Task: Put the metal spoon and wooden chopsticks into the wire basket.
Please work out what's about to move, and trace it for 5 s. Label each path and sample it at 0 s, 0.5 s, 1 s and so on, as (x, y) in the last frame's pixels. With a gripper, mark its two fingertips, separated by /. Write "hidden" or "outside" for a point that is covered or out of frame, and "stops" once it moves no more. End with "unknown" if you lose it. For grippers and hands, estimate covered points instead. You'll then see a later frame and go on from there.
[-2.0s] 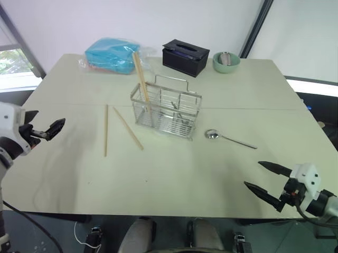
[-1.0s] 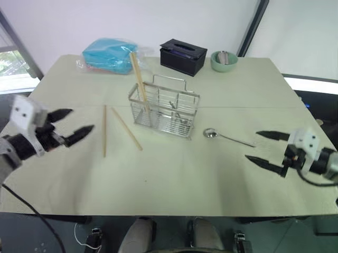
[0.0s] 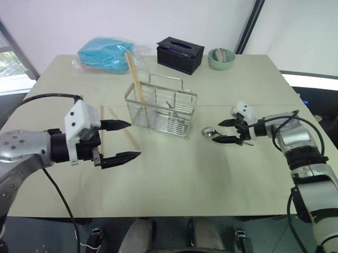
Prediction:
metal spoon: (229, 139) (228, 139) (218, 124) (197, 71) (182, 72) (180, 105) (181, 112) stops
wooden chopstick: (105, 131) (105, 131) (105, 131) (105, 131) (105, 131) (105, 131) (105, 131) (105, 131) (105, 131) (105, 131) (112, 98)
left gripper: (132, 125)/(142, 153) (132, 118)/(143, 147) (130, 110)/(142, 138) (122, 97)/(136, 124) (119, 93)/(134, 119) (116, 85)/(133, 111) (77, 59)/(102, 70) (70, 97)/(92, 98) (94, 106)/(110, 109) (99, 111)/(111, 114) (106, 73)/(110, 74)
right gripper: (218, 124)/(212, 139) (216, 131)/(213, 137) (210, 119)/(209, 121) (193, 61)/(191, 65) (181, 62)/(178, 65) (187, 72)/(172, 75) (219, 31)/(206, 52) (203, 112)/(199, 139) (201, 119)/(194, 144) (207, 118)/(198, 140) (210, 120)/(200, 142)

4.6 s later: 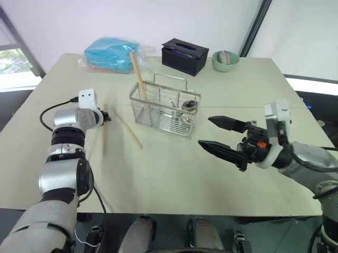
wooden chopstick: (105, 131) (113, 90) (122, 49) (144, 58) (145, 79) (138, 84) stops
wooden chopstick: (127, 128) (127, 128) (127, 128) (127, 128) (127, 128) (127, 128) (127, 128) (127, 128) (126, 129) (118, 126) (109, 80)
left gripper: (102, 113)/(107, 114) (107, 63)/(111, 64) (111, 13)/(115, 13) (140, 30)/(146, 30) (133, 39)/(150, 38) (91, 28)/(117, 23) (71, 49)/(94, 42) (108, 100)/(123, 99) (113, 108)/(125, 106) (110, 109)/(114, 108) (96, 59)/(101, 58)
right gripper: (208, 119)/(198, 141) (211, 120)/(201, 142) (214, 121)/(203, 143) (224, 111)/(210, 132) (226, 104)/(211, 123) (222, 104)/(209, 123) (217, 108)/(204, 126) (217, 110)/(203, 128) (220, 110)/(205, 127) (221, 107)/(206, 124) (222, 104)/(208, 121)

